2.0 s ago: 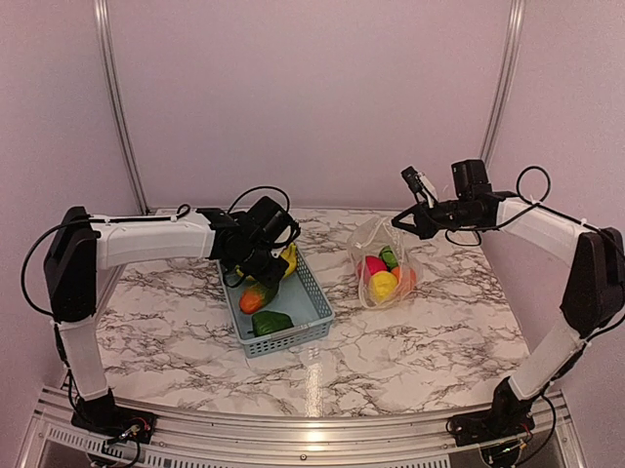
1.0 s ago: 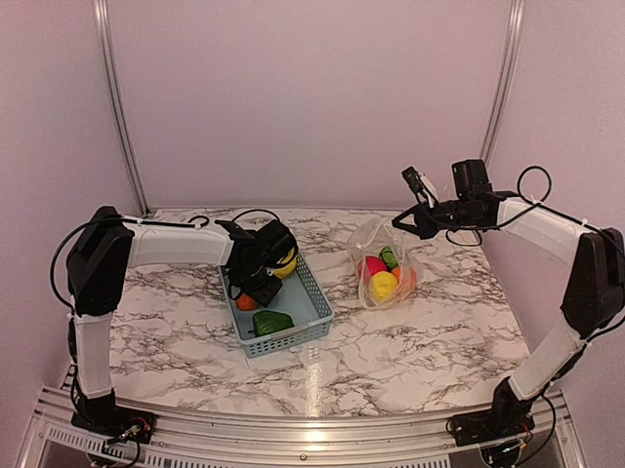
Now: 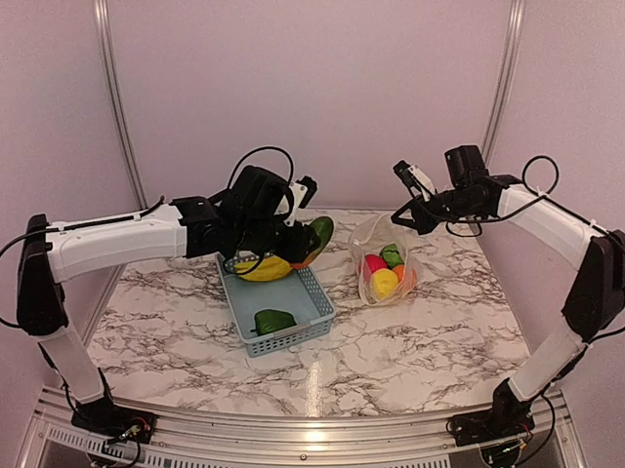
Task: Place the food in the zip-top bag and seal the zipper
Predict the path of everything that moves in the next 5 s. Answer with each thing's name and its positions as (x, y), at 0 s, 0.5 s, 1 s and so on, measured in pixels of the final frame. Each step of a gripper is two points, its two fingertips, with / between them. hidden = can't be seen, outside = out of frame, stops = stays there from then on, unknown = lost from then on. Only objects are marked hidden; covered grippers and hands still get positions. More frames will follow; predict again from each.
green and orange mango: (312, 243) (379, 256) (387, 250) (374, 247) (379, 255) (388, 249) (391, 259) stops
yellow banana bunch: (265, 267) (265, 267) (265, 267) (265, 267) (265, 267) (265, 267) (265, 268) (267, 270) (276, 277) (270, 265) (300, 243)
yellow lemon: (384, 282) (383, 282) (377, 282) (362, 277) (361, 279) (379, 276) (388, 286) stops
orange fruit: (403, 276) (395, 275) (393, 275) (388, 280) (386, 288) (398, 276) stops
light green leafy vegetable: (392, 255) (392, 254) hidden (397, 258) (393, 269) hidden hidden hidden hidden hidden hidden
robot's left gripper: (302, 237)/(319, 245) (367, 259)/(382, 265) (378, 244)/(394, 244) (364, 248)/(385, 238) (361, 245)/(391, 236) (307, 249)/(334, 257) (281, 253)/(305, 261) (269, 251)/(293, 256) (272, 260)/(299, 268) (265, 264)/(289, 271) (341, 214)/(366, 220)
robot's right gripper: (392, 219)/(392, 219) (393, 208)/(393, 208) (388, 209)/(388, 209) (386, 214)/(386, 214) (394, 208)/(394, 208) (401, 206)/(401, 206) (402, 212)/(402, 212) (402, 212)/(402, 212) (402, 212)/(402, 212) (401, 212)/(401, 212) (398, 201)/(398, 201)

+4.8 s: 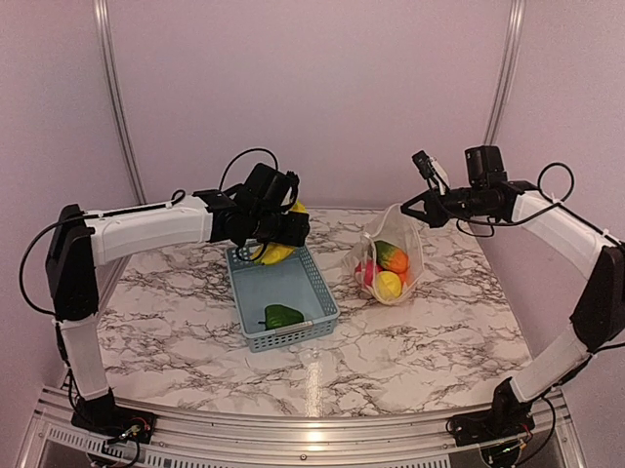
green and orange mango: (392, 257) (391, 255) (391, 253) (389, 256) (388, 260) (385, 258) (386, 251) (382, 252) (383, 254) (382, 255) (373, 256)
yellow banana bunch: (279, 239) (324, 247) (369, 255) (377, 256) (371, 253) (370, 252) (379, 264) (380, 265) (379, 266) (378, 259) (386, 249)
red apple: (368, 273) (369, 270) (370, 268) (367, 268) (365, 270) (365, 268) (372, 264) (368, 268) (367, 269) (358, 267) (342, 262)
yellow lemon: (388, 285) (384, 281) (381, 277) (369, 277) (362, 278) (361, 279) (379, 282) (377, 283) (376, 284) (372, 280) (363, 272)
orange fruit: (399, 277) (397, 275) (395, 274) (394, 279) (386, 289) (385, 288) (400, 281) (395, 282) (395, 283) (389, 285) (368, 293)
robot's left gripper: (282, 227)/(309, 232) (386, 231)/(409, 235) (395, 260)/(415, 253) (374, 251)/(391, 235) (369, 249)/(387, 222) (361, 243)/(388, 219) (341, 234)/(375, 224) (334, 272)/(358, 268) (356, 268)/(374, 264) (359, 265)/(359, 265) (364, 233)/(364, 233)
robot's right gripper: (401, 209)/(401, 209) (397, 198)/(397, 198) (392, 199)/(392, 199) (389, 210)/(389, 210) (386, 213)/(386, 213) (393, 209)/(393, 209) (394, 209)/(394, 209) (393, 208)/(393, 208) (393, 211)/(393, 211) (393, 214)/(393, 214) (399, 218)/(406, 216)

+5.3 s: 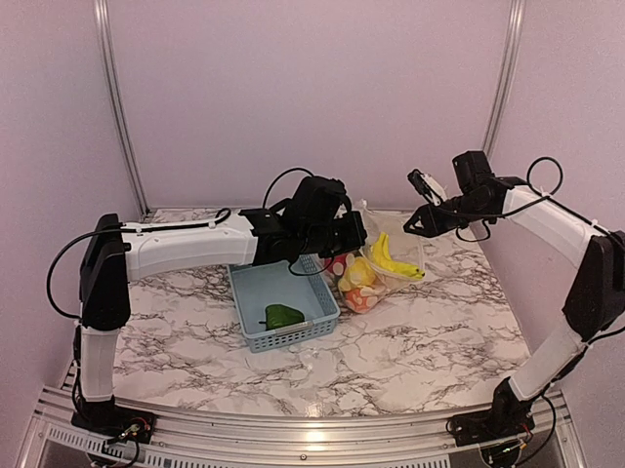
green and orange mango: (369, 259) (369, 261) (421, 243) (419, 256) (415, 258) (414, 258) (412, 253) (393, 244) (409, 234) (411, 243) (412, 247)
yellow banana bunch: (393, 258) (391, 260) (400, 257) (391, 265) (385, 261) (384, 260) (388, 252) (390, 238) (397, 235) (394, 248) (393, 253)
clear zip-top bag with white dots: (375, 258) (375, 260) (417, 250) (413, 260) (407, 260) (406, 260) (403, 256) (392, 236) (403, 235) (404, 247) (404, 252)
red apple: (338, 264) (336, 266) (402, 260) (399, 269) (395, 269) (395, 270) (392, 268) (361, 245) (381, 246) (393, 260) (397, 265)
yellow lemon: (358, 273) (355, 275) (411, 273) (403, 282) (395, 282) (394, 282) (394, 279) (379, 261) (396, 258) (401, 272) (403, 277)
orange fruit: (360, 298) (358, 299) (438, 270) (429, 286) (420, 288) (419, 289) (417, 286) (399, 277) (419, 269) (425, 276) (427, 278)
light green leafy vegetable: hidden hidden (437, 249) (434, 263) (430, 266) (428, 267) (422, 266) hidden hidden hidden hidden
robot's left gripper: (364, 235)/(364, 235) (361, 237)/(361, 237) (359, 235)/(368, 232) (349, 264)/(369, 259) (357, 267)/(373, 262) (354, 271)/(366, 267) (371, 260)/(371, 260) (383, 200)/(383, 200) (372, 225)/(381, 223) (300, 255)/(331, 260) (272, 298)/(304, 308)
robot's right gripper: (405, 229)/(409, 227) (409, 247)/(410, 246) (413, 214)/(413, 214) (410, 228)/(410, 228) (408, 226)/(408, 226) (407, 228)/(407, 228) (412, 222)/(412, 222) (427, 195)/(427, 195) (426, 201)/(426, 201) (420, 217)/(420, 217) (419, 218)/(419, 218)

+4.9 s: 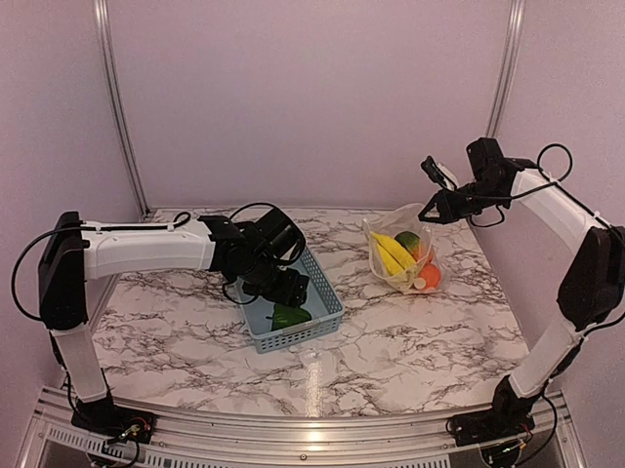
green and orange mango: (412, 247) (412, 247) (411, 247) (410, 248) (410, 248) (408, 249) (408, 249) (407, 250) (401, 256) (398, 262) (400, 264)
yellow banana bunch: (393, 253) (393, 253) (392, 254) (391, 254) (391, 255) (392, 257) (392, 258) (390, 261) (381, 267) (373, 269) (371, 265)
green bell pepper: (290, 315) (289, 317) (295, 311) (298, 298) (295, 300) (300, 294) (340, 253) (383, 225) (387, 236) (385, 245) (384, 249)
clear zip-top bag with white dots: (404, 252) (404, 252) (404, 252) (404, 252) (404, 252) (403, 253) (403, 253) (402, 254) (394, 259) (388, 266) (387, 262)
red apple: (397, 265) (397, 265) (397, 265) (397, 265) (397, 265) (397, 265) (397, 265) (396, 266) (388, 270) (380, 276) (379, 277)
yellow lemon: (403, 277) (403, 277) (403, 277) (403, 277) (403, 277) (401, 279) (401, 279) (400, 279) (391, 282) (382, 287) (382, 290)
orange fruit: (427, 278) (427, 278) (426, 278) (425, 279) (425, 279) (425, 279) (424, 279) (421, 279) (414, 282) (405, 290) (406, 294)
robot's left gripper: (272, 292)/(305, 301) (269, 309)/(301, 320) (278, 302)/(305, 312) (284, 292)/(298, 296) (270, 287)/(300, 296) (278, 292)/(310, 297) (285, 280)/(309, 283) (376, 229)/(397, 225) (381, 247)/(402, 241) (373, 253)/(397, 240) (360, 212)/(395, 199)
robot's right gripper: (419, 217)/(419, 217) (419, 217)/(419, 217) (419, 217)/(419, 217) (418, 218)/(418, 218) (419, 217)/(419, 217) (419, 217)/(419, 217) (419, 217)/(419, 217) (416, 217)/(416, 217) (410, 213)/(410, 213) (396, 223)/(396, 223) (400, 222)/(400, 222)

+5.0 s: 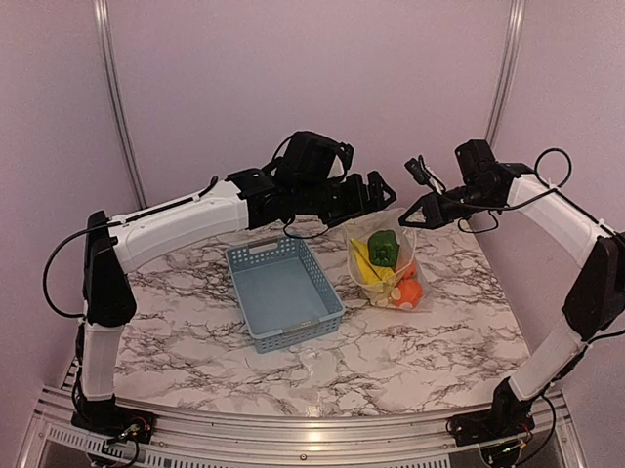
green and orange mango: (400, 264) (402, 268) (403, 272) (404, 272) (395, 276) (391, 278) stops
yellow banana bunch: (371, 265) (376, 278) (381, 288) (385, 291) (389, 288) stops
green bell pepper: (384, 249) (386, 257) (388, 264) (390, 265) (400, 264) stops
clear zip-top bag with white dots: (387, 262) (389, 268) (391, 273) (393, 274) (396, 274) (396, 278) stops
red apple: (379, 277) (376, 282) (373, 285) (369, 287) (358, 291) (353, 292) stops
yellow lemon: (382, 290) (387, 294) (390, 298) (390, 301) (384, 303) (384, 305) stops
orange fruit: (406, 293) (412, 295) (414, 295) (411, 294) (400, 303) (400, 307) (401, 308) (401, 309) stops
robot's left gripper: (360, 212)/(395, 199) (311, 244)/(338, 268) (337, 252)/(352, 276) (360, 263)/(363, 269) (367, 257)/(367, 257) (375, 249)/(375, 249) (375, 252)/(375, 252) (376, 255)/(376, 255) (374, 252)/(378, 257) (375, 249)/(378, 253) (370, 249)/(370, 249)
robot's right gripper: (400, 222)/(400, 222) (406, 227)/(406, 227) (409, 234)/(409, 234) (410, 235)/(410, 235) (433, 235)/(435, 232) (412, 221)/(412, 211) (374, 238)/(374, 228) (370, 245)/(369, 236) (370, 244)/(370, 242) stops

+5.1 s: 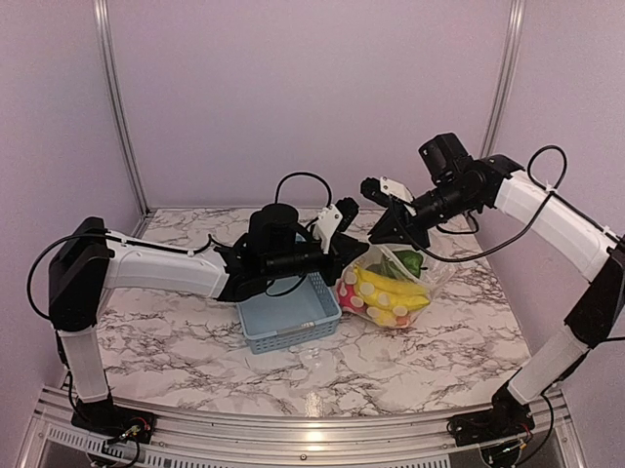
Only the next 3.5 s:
green and orange mango: (388, 282) (394, 279) (398, 276) (399, 274) (402, 275) (406, 274) (418, 245) (414, 277)
yellow banana bunch: (391, 288) (394, 281) (397, 275) (399, 273) (401, 274) (404, 273) (411, 247) (382, 290)
green bell pepper: (401, 265) (403, 260) (404, 254) (406, 251) (409, 252) (412, 252) (423, 231) (411, 294)
clear zip-top bag with white dots: (393, 283) (394, 281) (396, 279) (397, 276) (401, 277) (406, 275) (416, 247) (403, 291)
red apple: (350, 295) (359, 298) (366, 299) (367, 296) (370, 297) (374, 297) (388, 263) (389, 274)
yellow lemon: (381, 311) (393, 305) (401, 299) (402, 297) (405, 298) (409, 298) (417, 266) (402, 282)
orange fruit: (397, 314) (411, 303) (421, 294) (423, 291) (426, 293) (430, 293) (439, 262) (441, 288)
robot's left gripper: (366, 247)/(366, 247) (361, 244)/(361, 244) (356, 245)/(356, 245) (357, 245)/(357, 245) (359, 249)/(359, 249) (361, 246)/(361, 246) (357, 207)/(361, 210) (330, 241)/(342, 249)
robot's right gripper: (373, 239)/(373, 238) (392, 238)/(392, 237) (427, 240)/(427, 239) (443, 241)/(443, 241) (453, 244)/(453, 244) (461, 247)/(462, 246) (471, 218)/(471, 217) (459, 271)/(460, 256)

